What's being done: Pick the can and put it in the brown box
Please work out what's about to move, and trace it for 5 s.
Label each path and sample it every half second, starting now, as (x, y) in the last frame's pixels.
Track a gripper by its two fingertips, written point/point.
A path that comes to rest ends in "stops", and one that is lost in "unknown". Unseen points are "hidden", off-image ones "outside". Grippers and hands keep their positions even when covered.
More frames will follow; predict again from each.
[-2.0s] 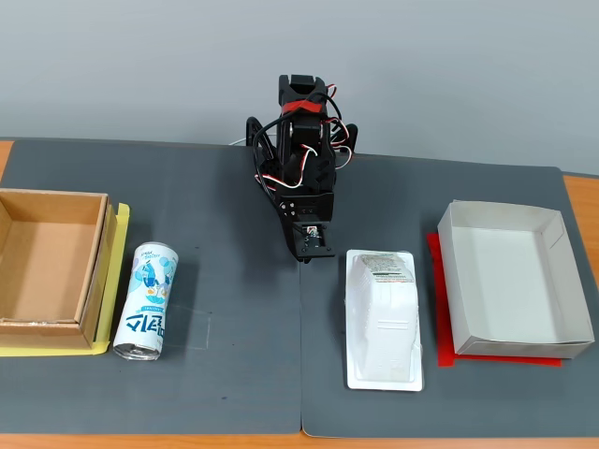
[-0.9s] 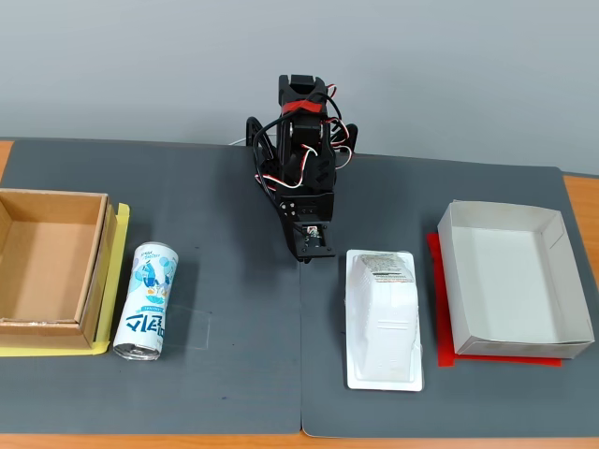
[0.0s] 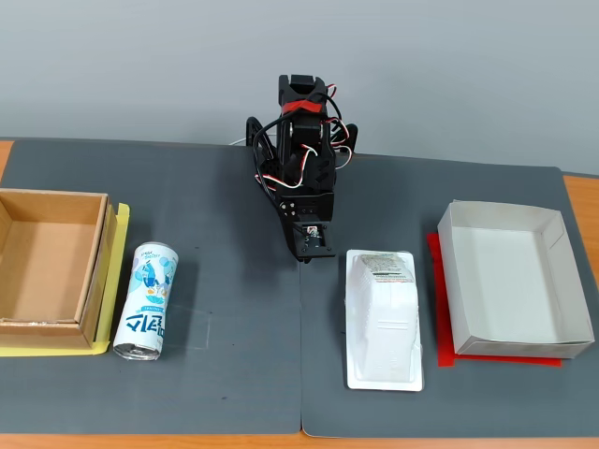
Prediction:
gripper: (304, 264)/(304, 264) (304, 264)/(304, 264) (305, 260)/(305, 260) (293, 257)/(293, 257) (220, 256)/(220, 256) (193, 271)/(193, 271) (182, 290)/(156, 287) (182, 280)/(112, 271) (179, 284)/(113, 268) (181, 298)/(116, 284) (182, 305)/(119, 292)

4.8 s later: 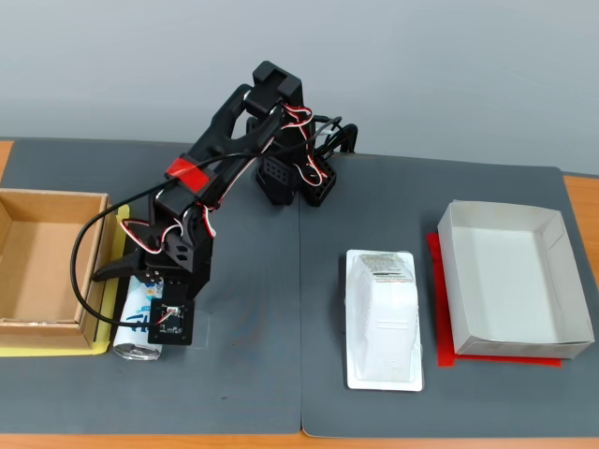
white and blue drink can: (146, 301) (146, 301) (152, 302) (158, 304) (164, 305) (162, 304) (159, 299) (155, 293) (131, 268) (79, 214) (46, 226)
gripper: (181, 303)/(117, 290) (184, 309)/(122, 297) (187, 310)/(125, 298) (186, 311)/(132, 301) (184, 314)/(154, 309) (182, 315)/(155, 310) (181, 315)/(161, 311) (176, 313)/(155, 308) (157, 288)/(133, 282) (88, 228)/(64, 218) (52, 233)/(28, 223)

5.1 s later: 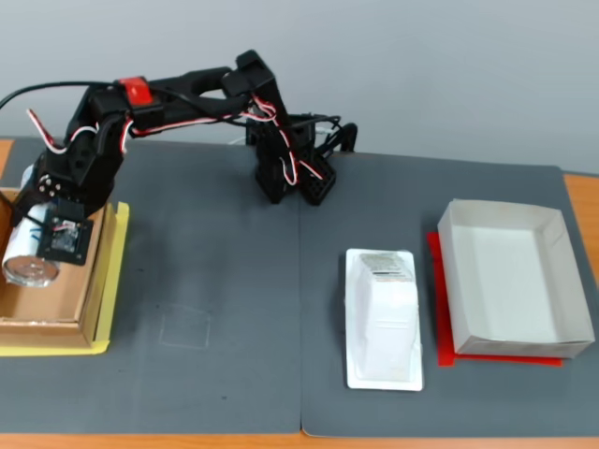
white and blue drink can: (39, 228) (35, 240) (39, 254) (51, 265) (53, 265) stops
gripper: (48, 240)/(24, 231) (35, 255)/(12, 246) (35, 254)/(11, 246) (35, 254)/outside (40, 258)/(20, 247) (100, 253)/(99, 252) (233, 246)/(233, 246) (313, 232)/(312, 232) (314, 277)/(313, 277) (310, 280)/(310, 280) (304, 265)/(303, 265)

